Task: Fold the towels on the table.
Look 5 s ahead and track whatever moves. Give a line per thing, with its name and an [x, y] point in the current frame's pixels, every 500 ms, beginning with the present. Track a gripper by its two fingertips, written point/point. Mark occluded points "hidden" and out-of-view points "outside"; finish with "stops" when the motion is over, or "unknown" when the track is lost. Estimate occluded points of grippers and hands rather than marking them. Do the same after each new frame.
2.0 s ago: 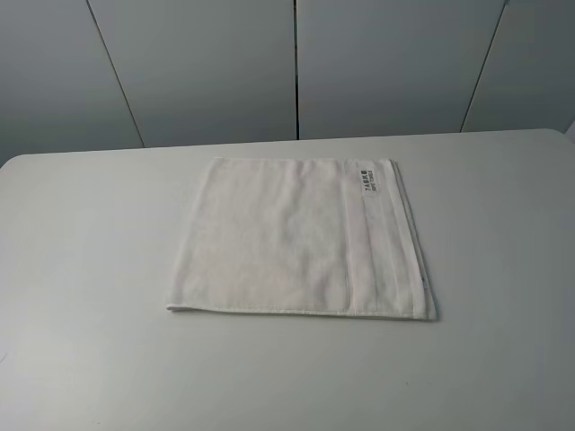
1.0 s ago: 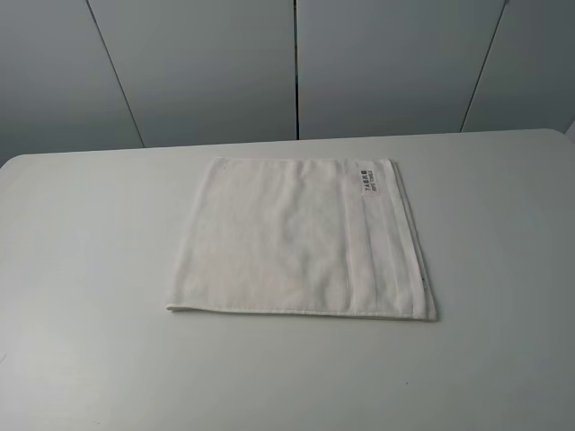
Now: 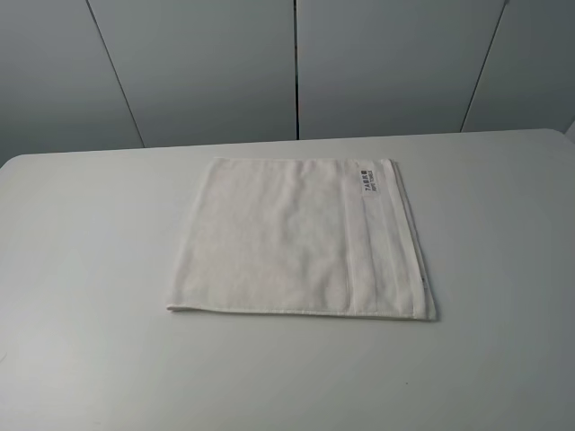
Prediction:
left gripper: outside outside outside outside outside [124, 310]/[157, 301] [135, 320]/[163, 313] [149, 334]/[169, 327] [156, 339]/[173, 334] stops
right gripper: outside outside outside outside outside [452, 263]/[442, 251] [452, 262]/[442, 251] [452, 262]/[442, 250] [450, 290]/[439, 280] [442, 333]/[430, 326] [441, 339]/[430, 334]

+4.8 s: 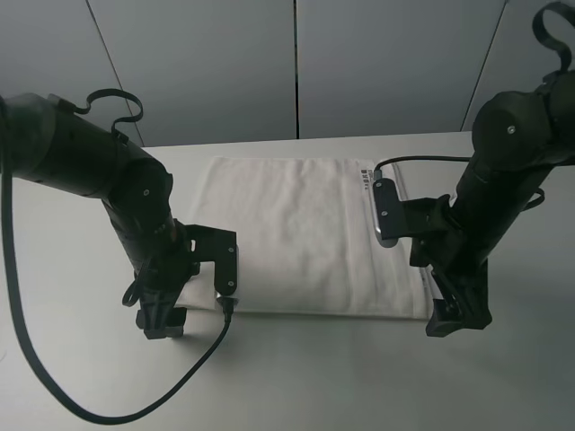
white towel: [303, 239] [303, 239] [303, 239] [304, 241] [306, 243] [307, 245] [307, 244] [301, 254] [297, 259] [305, 248] [314, 234]
left gripper: [157, 338]/[176, 332] [157, 338]/[176, 332] [157, 338]/[176, 332] [158, 338]/[177, 332] [161, 336]/[179, 327] [166, 330]/[183, 310] [170, 322]/[182, 293] [162, 331]/[173, 306] [159, 331]/[168, 309] [184, 287]/[184, 272] [209, 238]/[200, 230]
right gripper: [440, 336]/[429, 330] [443, 346]/[431, 341] [466, 348]/[431, 349] [466, 346]/[424, 329] [463, 346]/[417, 317] [452, 350]/[411, 318] [442, 353]/[406, 321] [438, 363]/[407, 336] [449, 351]/[415, 325] [429, 299]/[419, 286] [407, 244]/[420, 241]

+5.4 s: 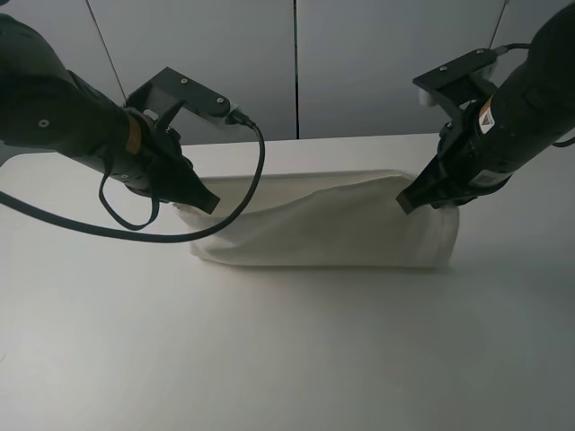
white towel: [321, 219] [320, 203] [318, 207] [316, 210] [314, 214] stops
left gripper: [214, 209]/[204, 203] [213, 169]/[203, 164] [213, 171]/[204, 161] [213, 174]/[205, 158] [213, 176]/[206, 154] [214, 174]/[206, 152] [199, 171]/[182, 152] [202, 178]/[155, 170] [207, 202]/[162, 198] [207, 212]/[164, 207] [207, 214]/[165, 209]
right gripper: [402, 207]/[414, 203] [391, 189]/[403, 184] [389, 185]/[403, 186] [388, 182]/[404, 188] [386, 178]/[404, 189] [390, 183]/[408, 195] [390, 189]/[421, 199] [406, 194]/[477, 188] [407, 196]/[479, 189] [407, 197]/[479, 189] [401, 202]/[471, 194]

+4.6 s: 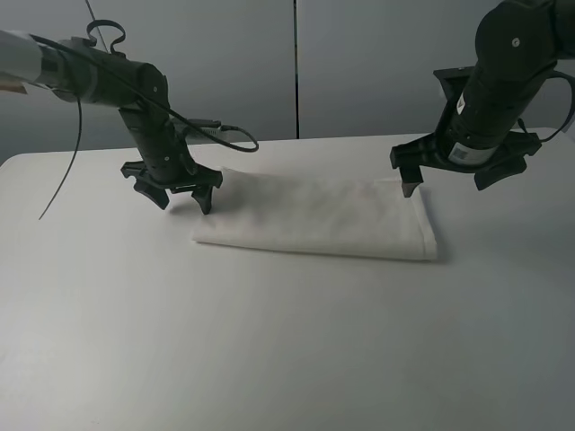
white towel: [314, 217] [314, 217] [314, 217] [314, 217] [314, 217] [314, 217] [313, 217] [312, 215] [300, 211] [283, 205] [266, 199]
right gripper: [407, 197]/[479, 189] [399, 203]/[469, 195] [392, 209]/[459, 201] [384, 214]/[447, 211] [380, 222]/[439, 219] [384, 226]/[431, 220] [391, 226]/[414, 218] [395, 218]/[409, 209] [365, 198]/[378, 190] [322, 173]/[334, 167] [278, 148]/[291, 144]

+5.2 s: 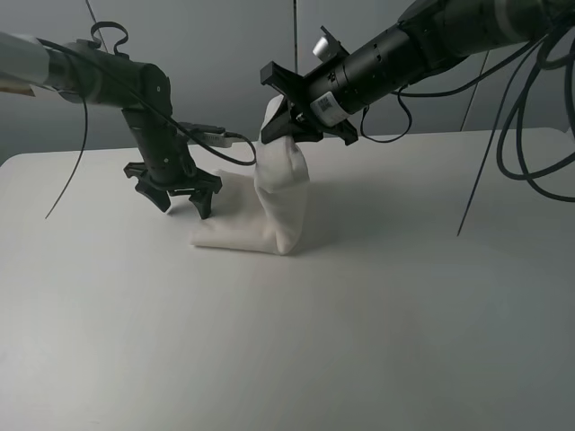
white towel: [261, 198] [260, 198] [259, 199] [260, 213] stops
left gripper: [205, 218]/[165, 211] [215, 166]/[175, 159] [231, 127]/[191, 126] [230, 120]/[191, 118] [220, 97]/[178, 93] [178, 48]/[130, 37] [99, 81]/[53, 68] [31, 171]/[0, 162] outside outside outside
right gripper: [264, 140]/[277, 136] [263, 139]/[277, 136] [249, 127]/[283, 127] [220, 136]/[264, 159] [250, 124]/[309, 129] [328, 72]/[399, 50] [434, 79]/[514, 65] [496, 139]/[568, 160] outside outside outside

